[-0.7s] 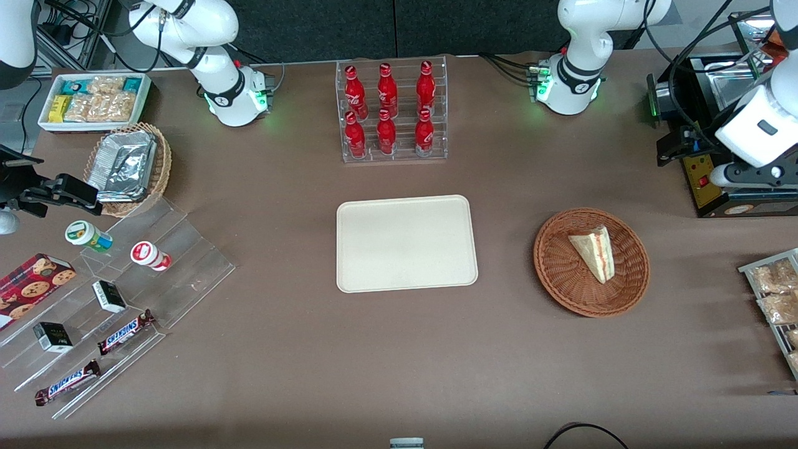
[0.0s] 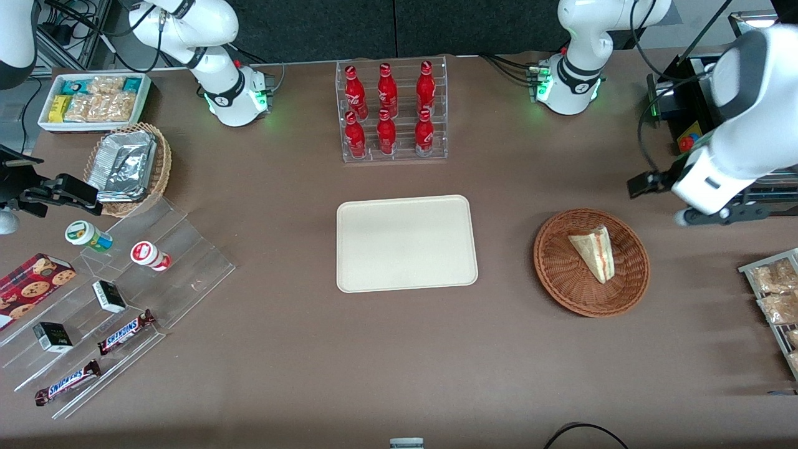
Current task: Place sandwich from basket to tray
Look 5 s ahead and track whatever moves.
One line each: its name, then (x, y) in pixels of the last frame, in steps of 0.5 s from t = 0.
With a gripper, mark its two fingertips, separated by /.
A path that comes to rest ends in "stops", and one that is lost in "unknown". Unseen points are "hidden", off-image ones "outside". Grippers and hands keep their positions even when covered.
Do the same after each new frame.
triangular sandwich: (595, 252) (595, 252) (595, 252) (594, 253) (590, 256) (580, 258) (515, 256) (448, 253) (422, 249) (411, 246) (411, 244)
gripper: (633, 194)/(678, 189) (606, 229)/(642, 219) (594, 251)/(624, 235) (585, 251)/(611, 235) (589, 247)/(599, 240) (582, 247)/(587, 244) (514, 237)/(520, 235) (445, 233)/(451, 232) (412, 233)/(418, 232) (405, 235)/(421, 233) (393, 238)/(426, 234)

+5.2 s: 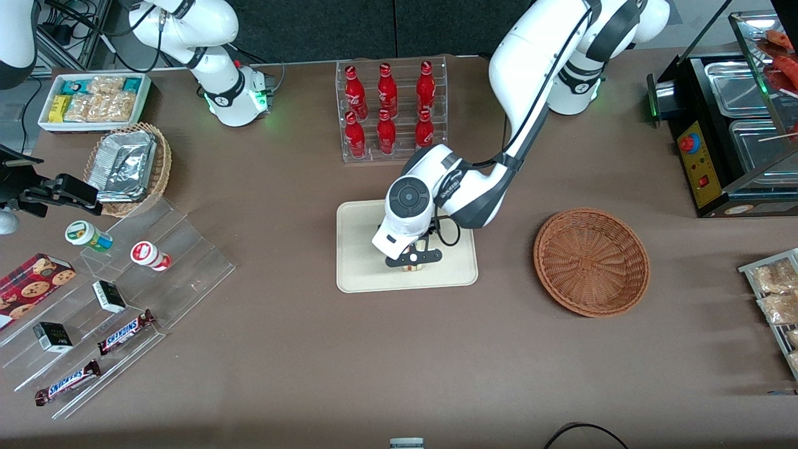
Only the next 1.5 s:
gripper: (393, 239)/(426, 234) (424, 249)/(461, 246) (487, 269)/(527, 265) (570, 257)/(613, 254)

